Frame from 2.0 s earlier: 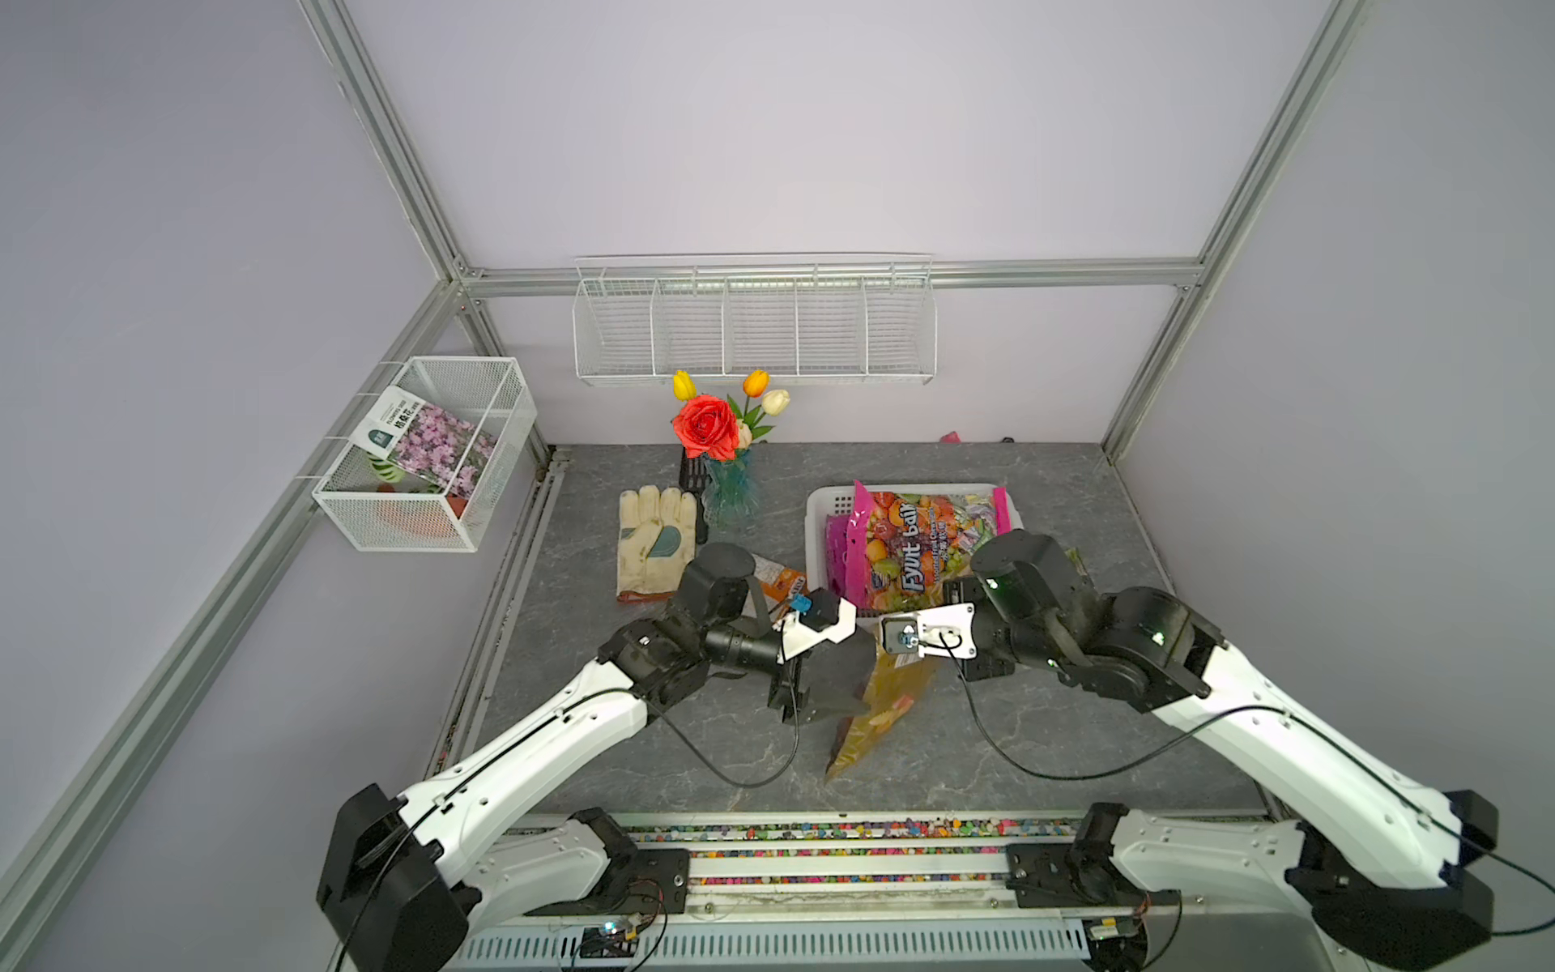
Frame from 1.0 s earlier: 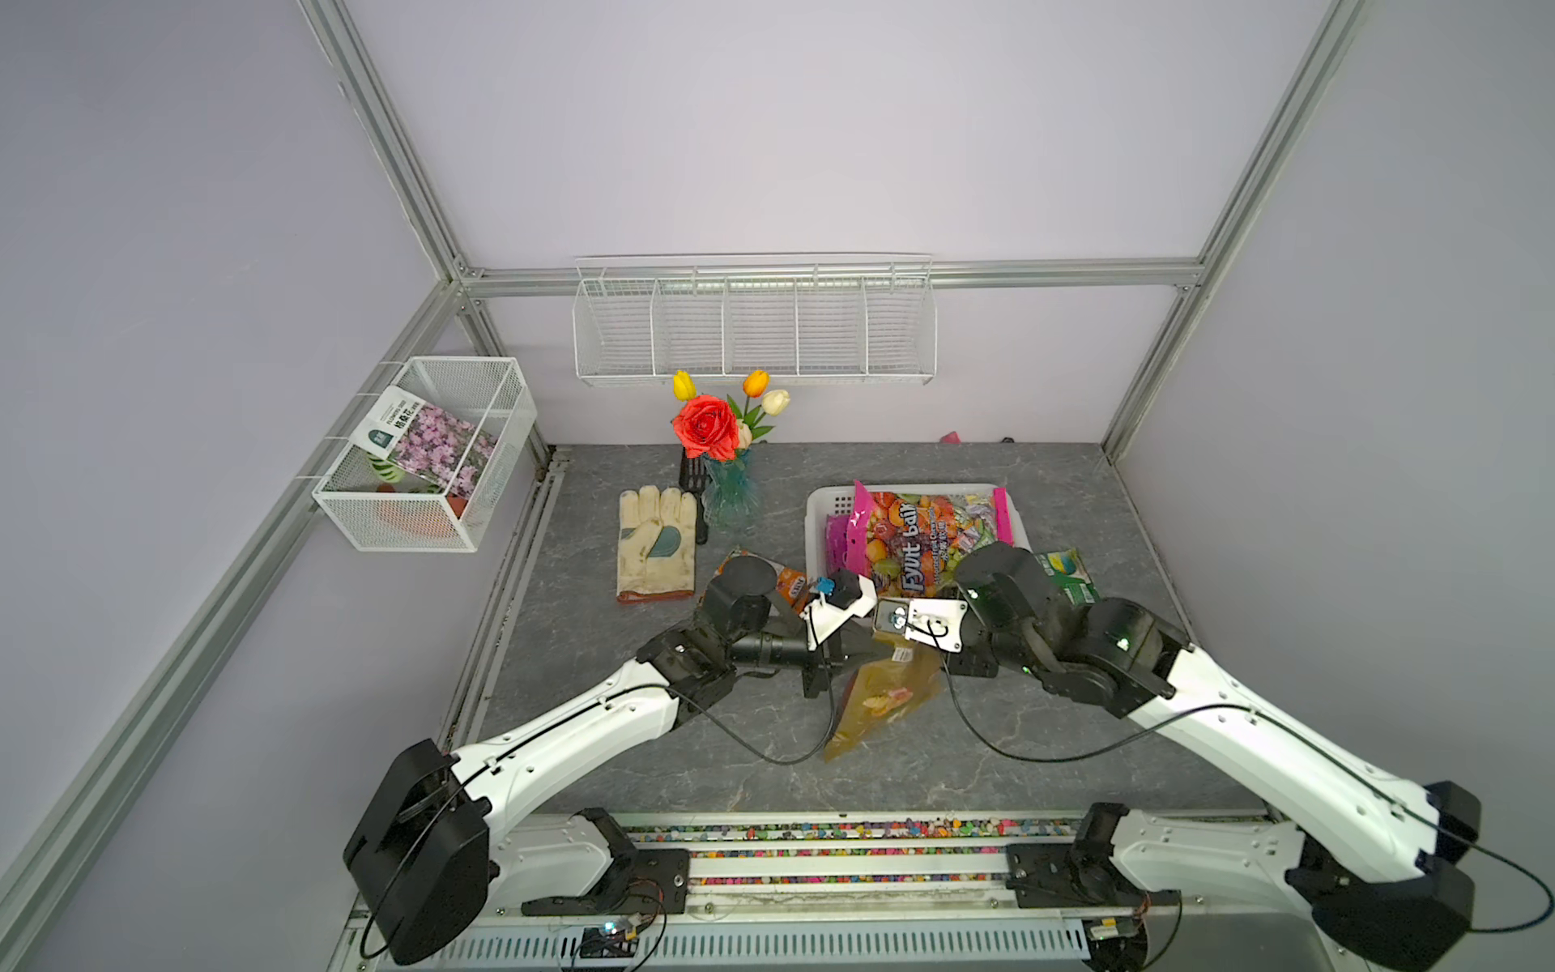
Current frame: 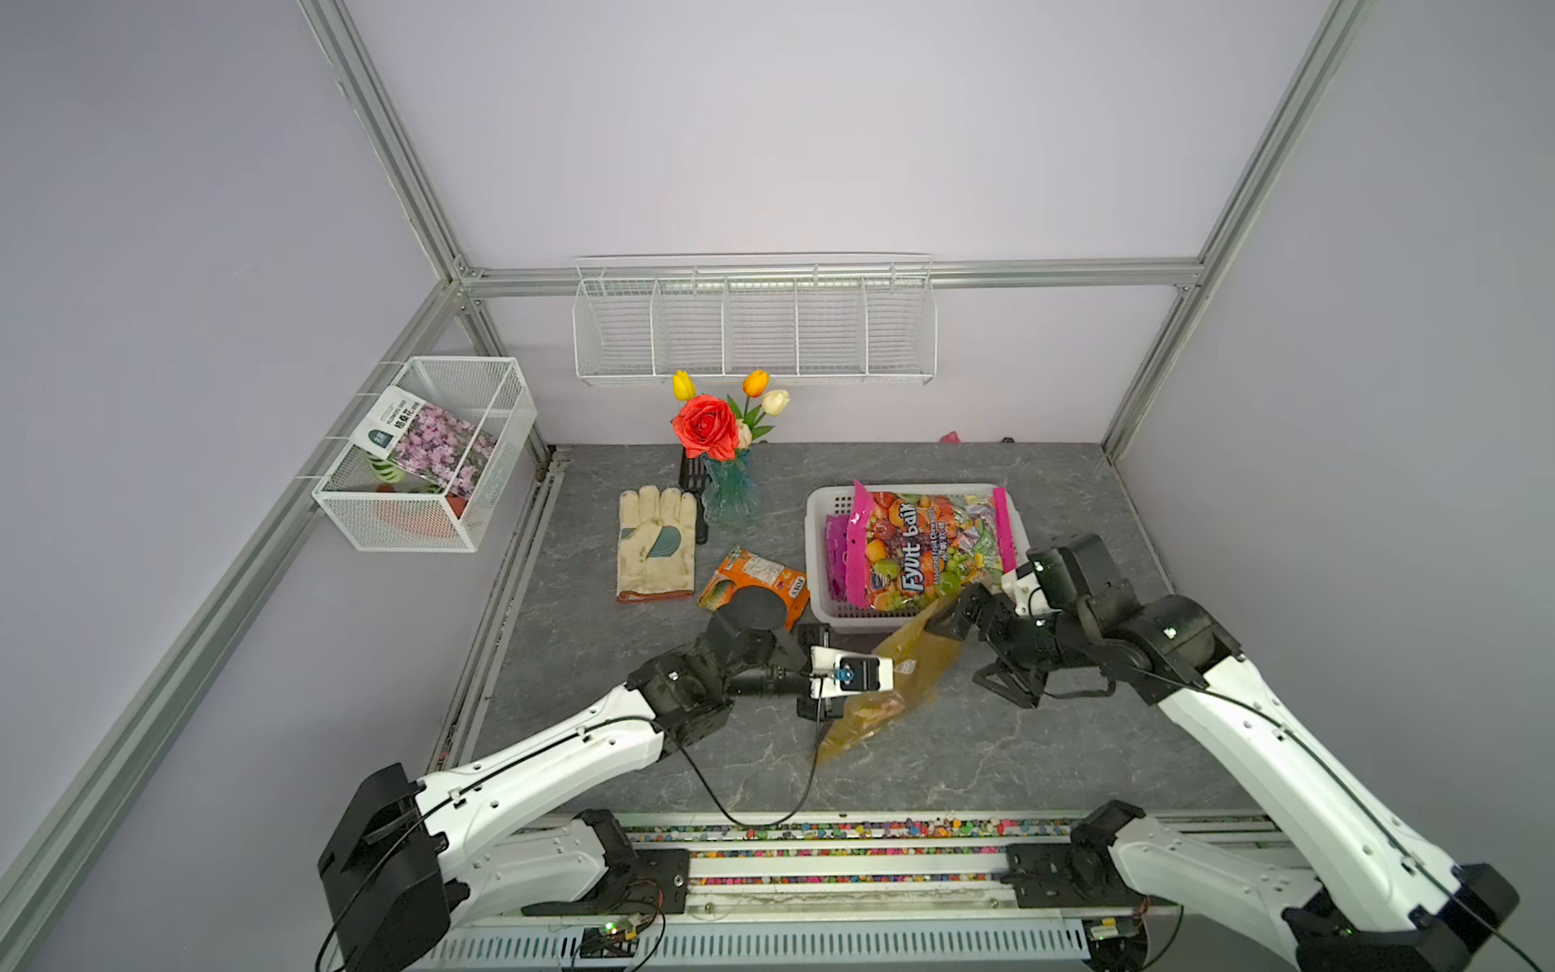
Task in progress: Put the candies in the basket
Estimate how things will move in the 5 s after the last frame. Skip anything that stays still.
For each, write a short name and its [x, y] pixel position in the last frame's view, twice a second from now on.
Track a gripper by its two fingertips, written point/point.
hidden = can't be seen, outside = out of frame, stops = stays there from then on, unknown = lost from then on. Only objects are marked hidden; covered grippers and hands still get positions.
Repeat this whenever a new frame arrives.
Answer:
gold and red candy bag: [894, 678] [908, 685] [917, 693] [921, 695] [921, 697] [926, 678] [933, 585] [890, 516] [881, 507] [886, 516] [916, 545]
robot's left gripper: [888, 669]/[888, 670] [916, 701]/[916, 703] [926, 712]/[926, 713] [931, 714]/[930, 716] [932, 700]/[927, 721] [904, 616]/[907, 700] [862, 599]/[883, 683] [855, 597]/[879, 672] [851, 594]/[881, 665] [848, 642]/[865, 719] [839, 622]/[864, 689]
robot's right gripper: [928, 627]/[973, 676] [928, 610]/[964, 665] [939, 658]/[967, 688] [957, 682]/[967, 691] [954, 680]/[956, 681] [943, 632]/[944, 633] [944, 544]/[945, 545] [902, 476]/[903, 476] [845, 452]/[846, 453] [925, 494]/[926, 494] [949, 523]/[950, 524]

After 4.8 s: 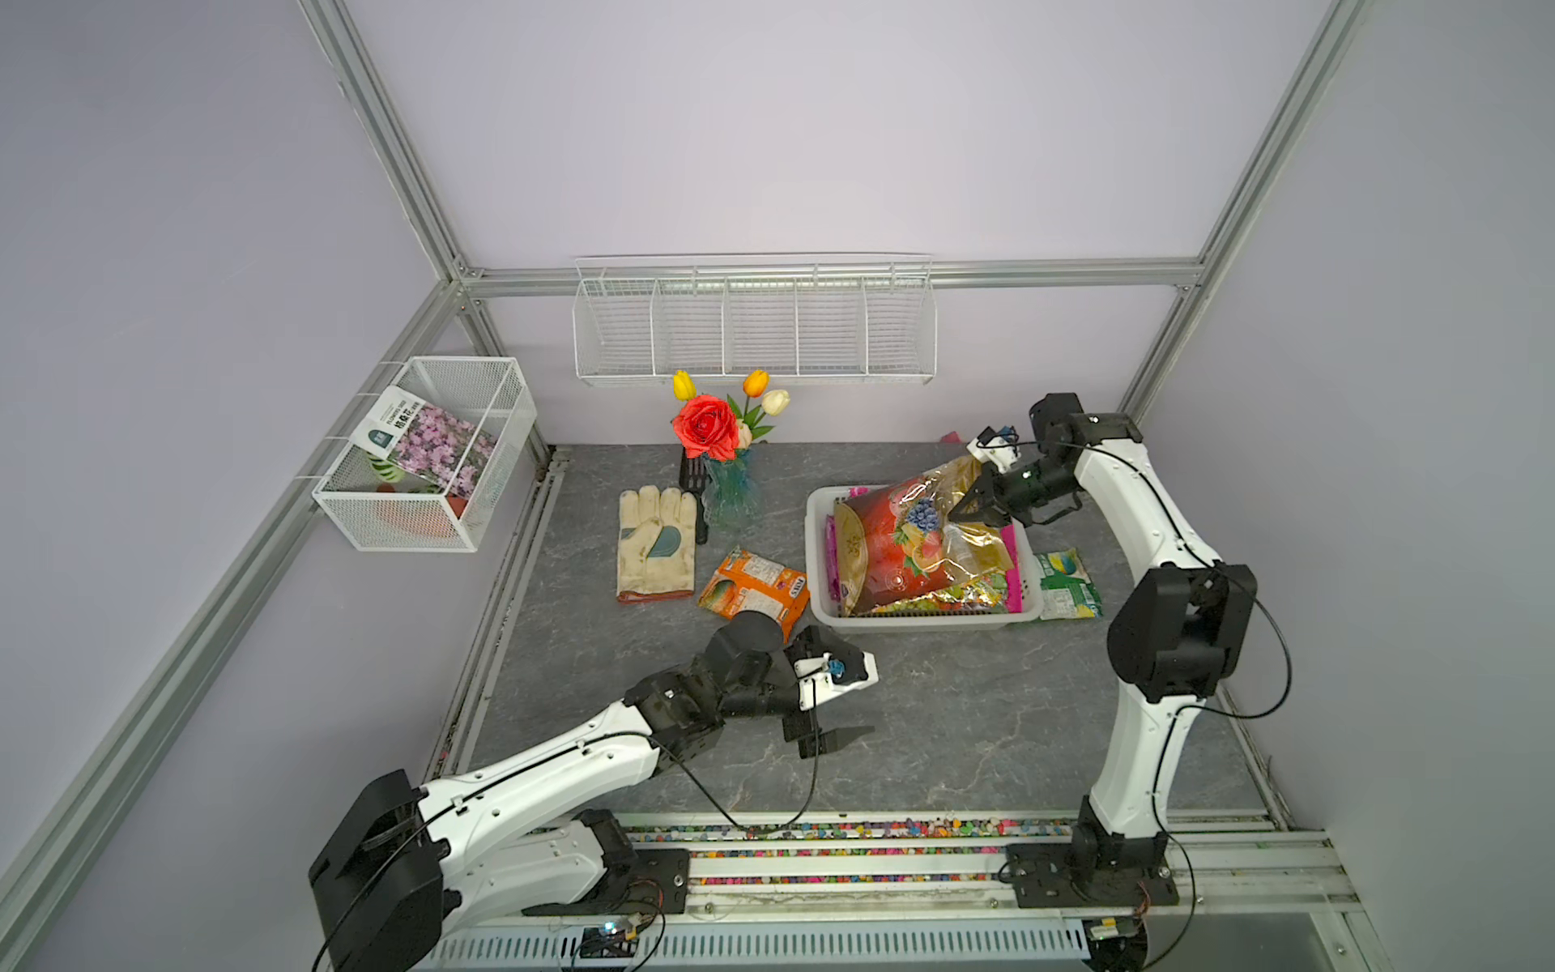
robot's left gripper: [855, 651]/[870, 726] [813, 584]/[850, 639] [838, 547]/[876, 599] [843, 538]/[885, 577] [823, 543]/[872, 573] [829, 537]/[879, 567] [830, 537]/[880, 566] [832, 545]/[882, 570] [880, 563]/[913, 604] [871, 553]/[905, 600] [848, 566]/[883, 617]
robot's right gripper: [951, 519]/[952, 519] [940, 534]/[941, 535] [953, 533]/[960, 537] [972, 534]/[996, 543] [980, 554]/[1000, 560] [979, 593]/[982, 595] [974, 543]/[1002, 557] [921, 494]/[927, 509] [936, 488]/[938, 499] [987, 493]/[1006, 516] [1096, 587]/[1124, 619]

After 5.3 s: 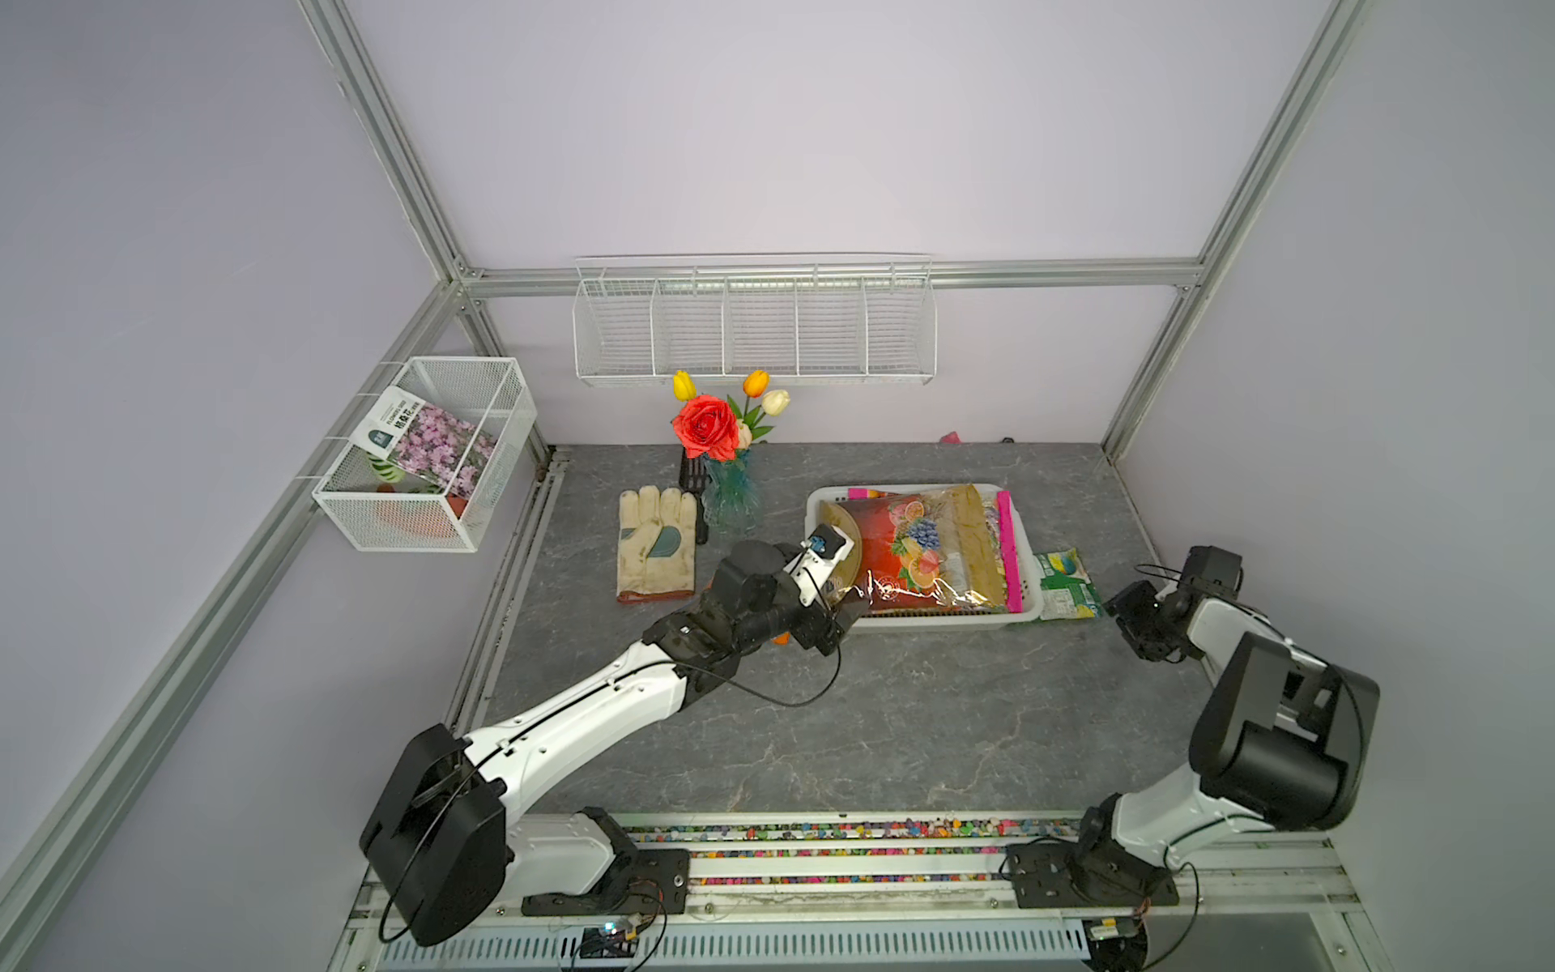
green and yellow candy bag: [1059, 583] [1058, 581] [1057, 579] [1057, 577] [1054, 573] [1067, 570] [1091, 569] [1050, 562] [993, 555] [935, 547] [950, 557]
robot's left gripper: [820, 559]/[865, 605] [804, 562]/[854, 604] [804, 565]/[854, 606] [803, 570]/[852, 610] [802, 571]/[851, 610] [802, 571]/[851, 610] [803, 566]/[852, 606] [801, 562]/[854, 596] [794, 564]/[849, 595] stops
robot's right gripper: [1104, 605]/[1123, 631] [1087, 605]/[1094, 617] [1089, 588]/[1095, 603] [1094, 569]/[1102, 589] [1088, 571]/[1090, 575] [1091, 572]/[1092, 573] [1108, 525]/[1109, 526] [1063, 480]/[1064, 481] [931, 509]/[932, 509] [918, 581]/[920, 581] [934, 554]/[950, 553]

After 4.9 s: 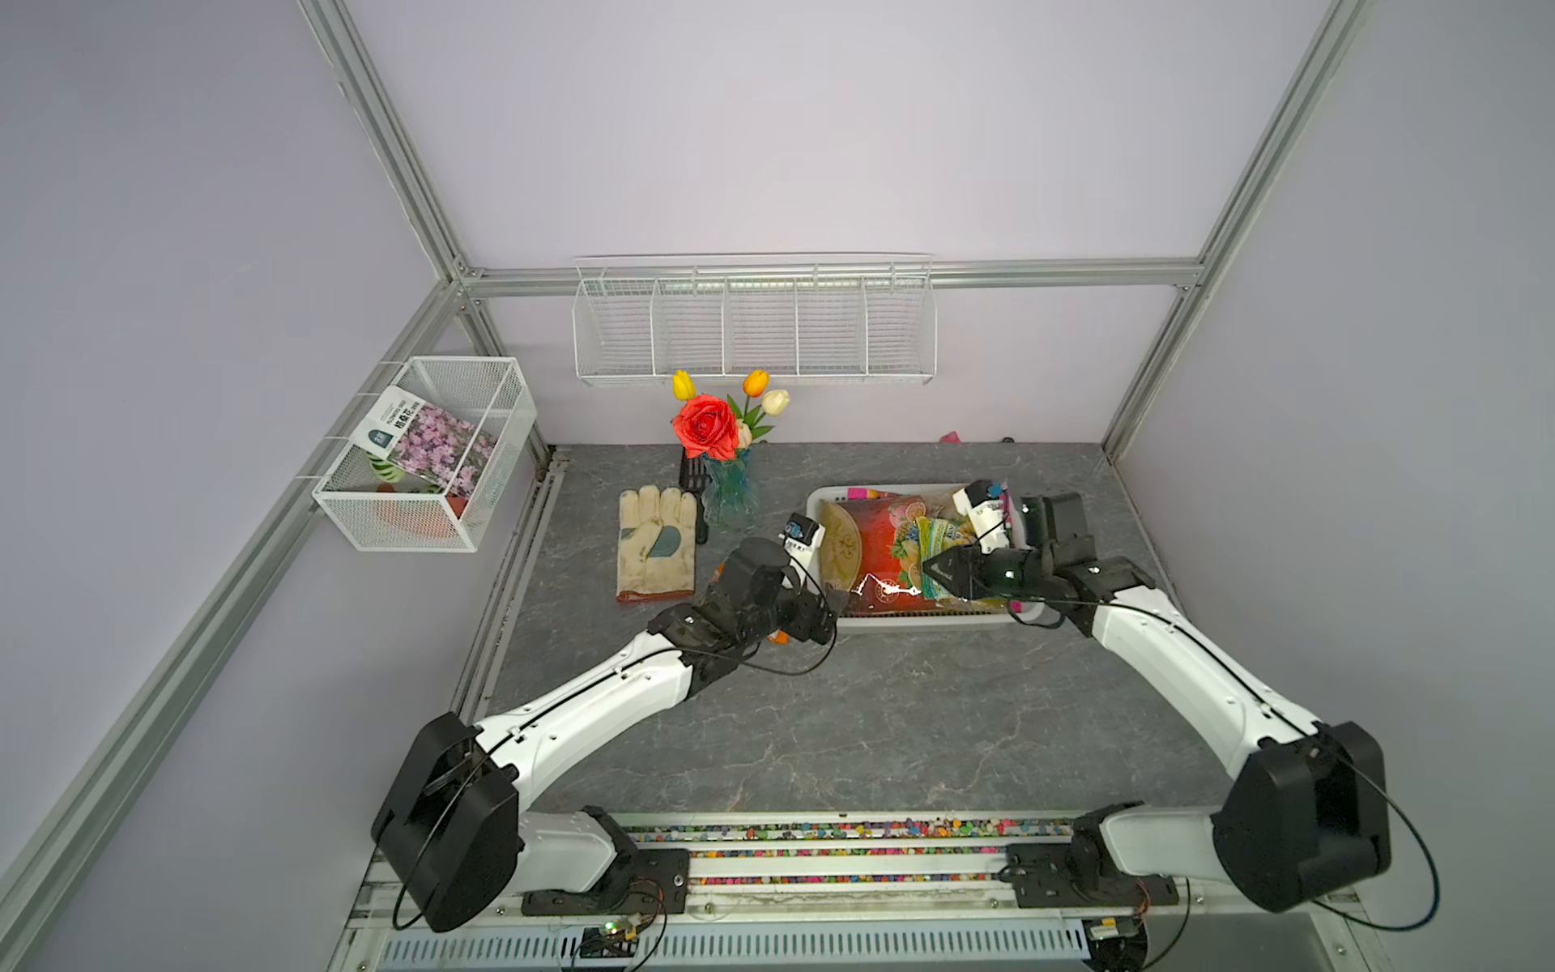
robot's left gripper: [789, 569]/[844, 596] [795, 554]/[853, 569] [807, 562]/[862, 577] [804, 560]/[860, 574] [803, 560]/[860, 573] [804, 561]/[860, 574] [809, 565]/[864, 578] [777, 568]/[837, 573] [740, 592]/[801, 592] [684, 620]/[741, 605] [632, 636]/[683, 605]
robot's right gripper: [923, 567]/[938, 565] [1007, 549]/[1038, 563] [991, 571]/[1019, 587] [1001, 563]/[1033, 578] [1006, 560]/[1038, 574] [984, 555]/[1010, 568] [959, 552]/[980, 565] [981, 553]/[1013, 565] [946, 554]/[978, 547] [845, 663]/[851, 621] [796, 650]/[789, 616]

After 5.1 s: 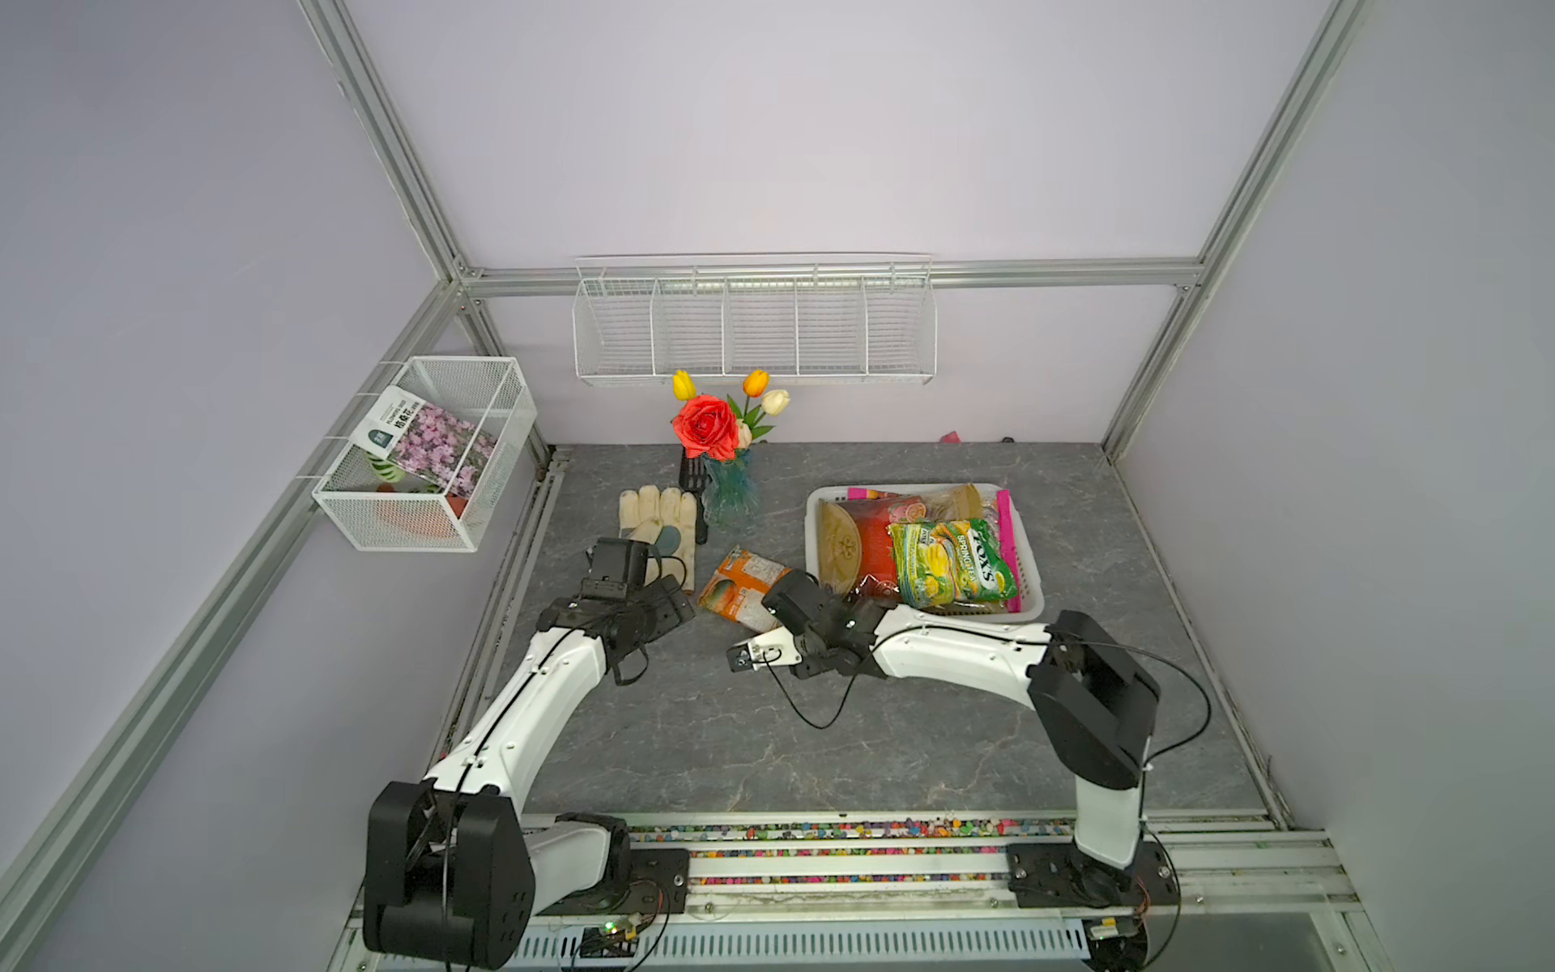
orange candy bag: [751, 590] [753, 588] [754, 594] [755, 603] [761, 608] [803, 591] [844, 575] [878, 560] [880, 553] stops
robot's left gripper: [630, 635]/[680, 604] [634, 640]/[682, 609] [635, 638]/[682, 608] [630, 632]/[677, 602] [623, 598]/[680, 572] [667, 572]/[719, 568] [730, 566]/[774, 589] [795, 573]/[835, 610] [794, 566]/[836, 599] [788, 550]/[835, 575] [792, 531]/[841, 551]
robot's right gripper: [795, 647]/[787, 616] [794, 648]/[784, 620] [784, 634]/[783, 631] [781, 635]/[780, 633] [775, 609]/[775, 607] [789, 579]/[789, 577] [869, 523]/[870, 522] [898, 515]/[900, 515] stops

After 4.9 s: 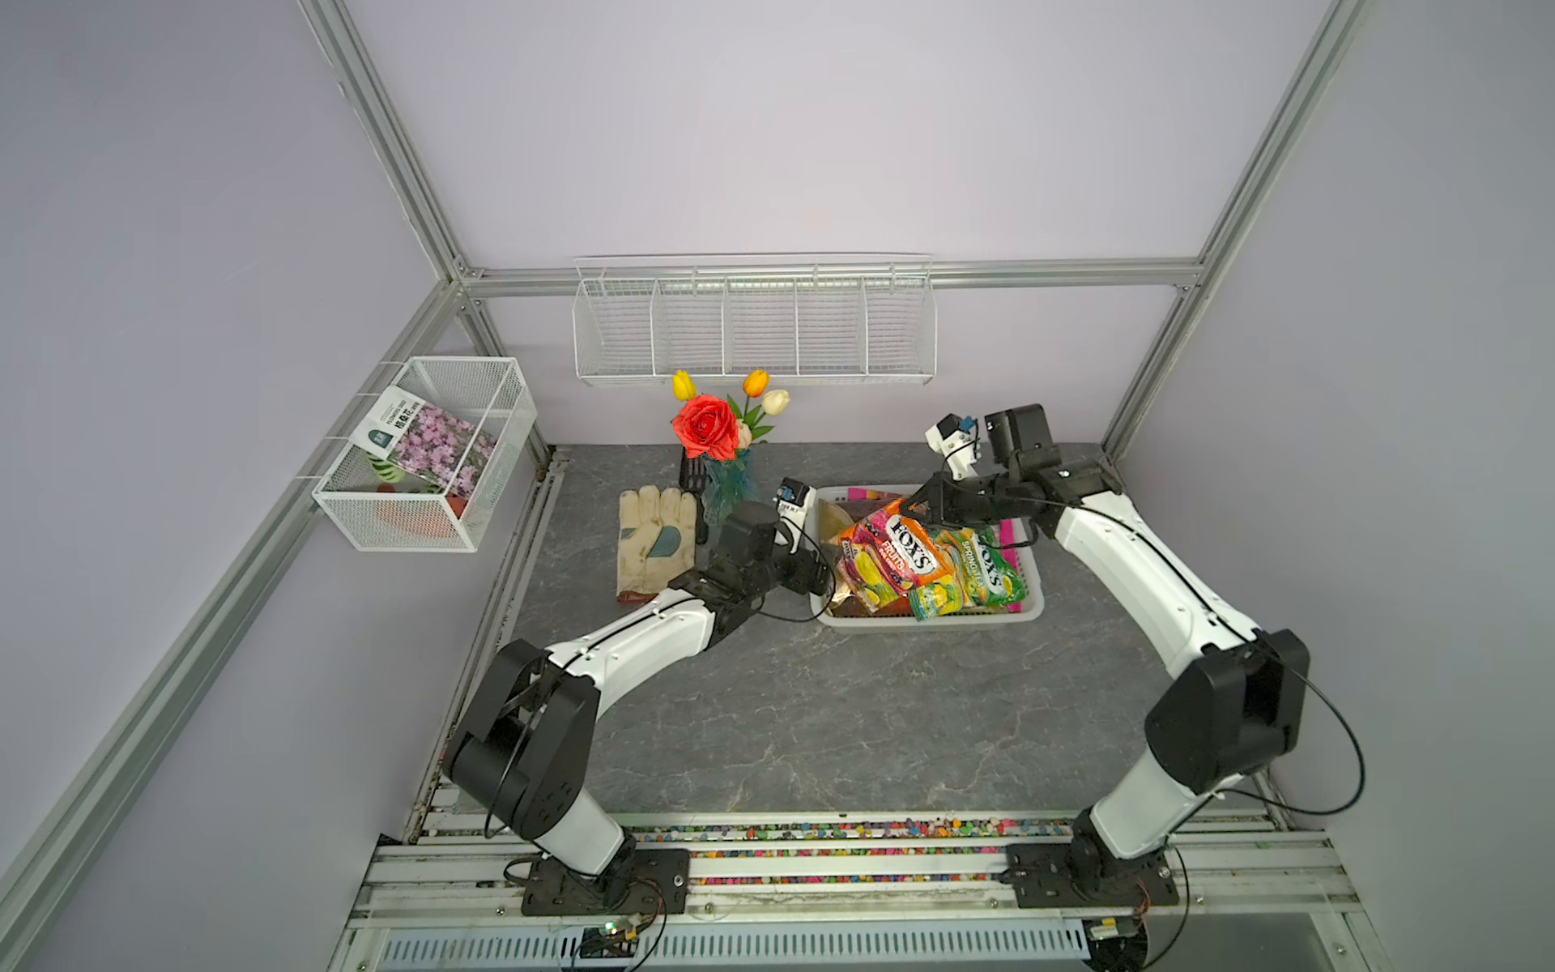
orange candy bag: [889, 554] [882, 542] [892, 532] [897, 527] stops
robot's left gripper: [791, 532]/[840, 552] [789, 531]/[838, 551] [811, 541]/[856, 571] [819, 542]/[864, 576] [808, 528]/[855, 558] [814, 526]/[862, 558] [816, 530]/[863, 562] [814, 533]/[862, 563] [827, 499]/[877, 525] [839, 505]/[887, 532] [839, 504]/[886, 533]
robot's right gripper: [900, 511]/[901, 511] [896, 492]/[897, 493] [915, 499]/[916, 500] [921, 504]/[922, 505] [920, 495]/[922, 497] [916, 491]/[923, 498] [918, 501]/[930, 510] [932, 503]/[950, 510] [926, 521]/[942, 519] [941, 521]/[959, 519] [933, 506]/[955, 504]

